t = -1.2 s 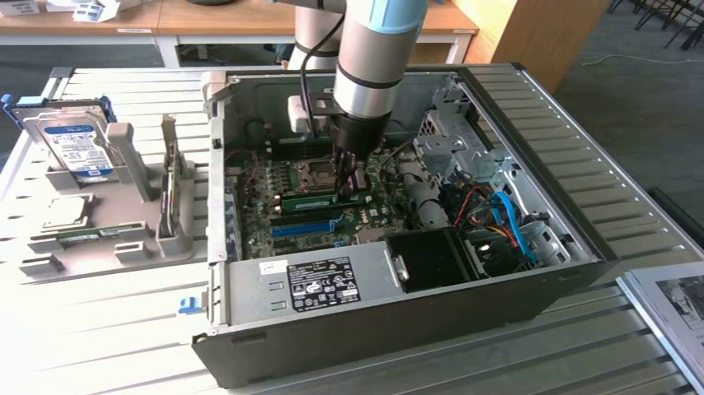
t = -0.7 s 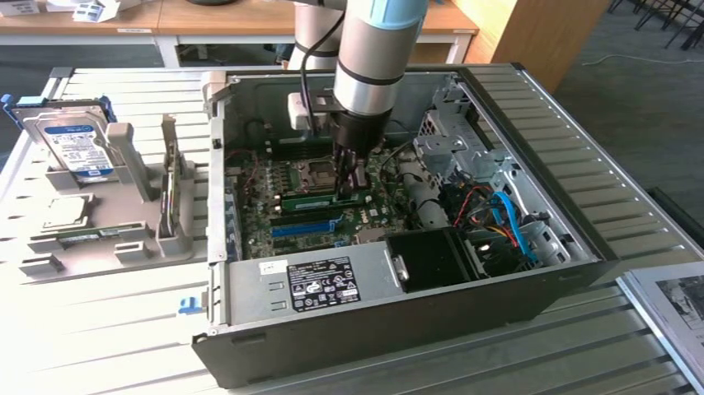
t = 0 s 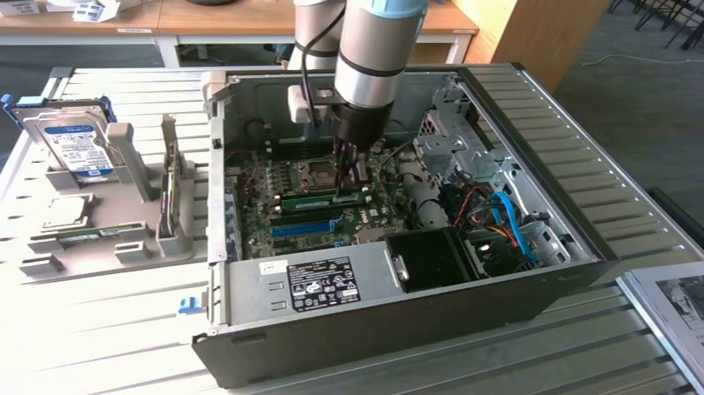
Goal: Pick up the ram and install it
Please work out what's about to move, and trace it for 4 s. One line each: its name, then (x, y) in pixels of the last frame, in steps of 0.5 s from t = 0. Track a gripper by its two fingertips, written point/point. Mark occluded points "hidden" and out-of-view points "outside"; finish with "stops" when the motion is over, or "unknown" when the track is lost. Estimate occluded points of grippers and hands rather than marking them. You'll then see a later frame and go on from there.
robot gripper: (337, 192)/(354, 190) (337, 188)/(355, 186) (337, 184)/(356, 182) (338, 180)/(356, 178) (338, 175)/(357, 174) (338, 170)/(357, 169) (339, 166)/(358, 164) (339, 161)/(359, 159) (340, 157)/(359, 154)

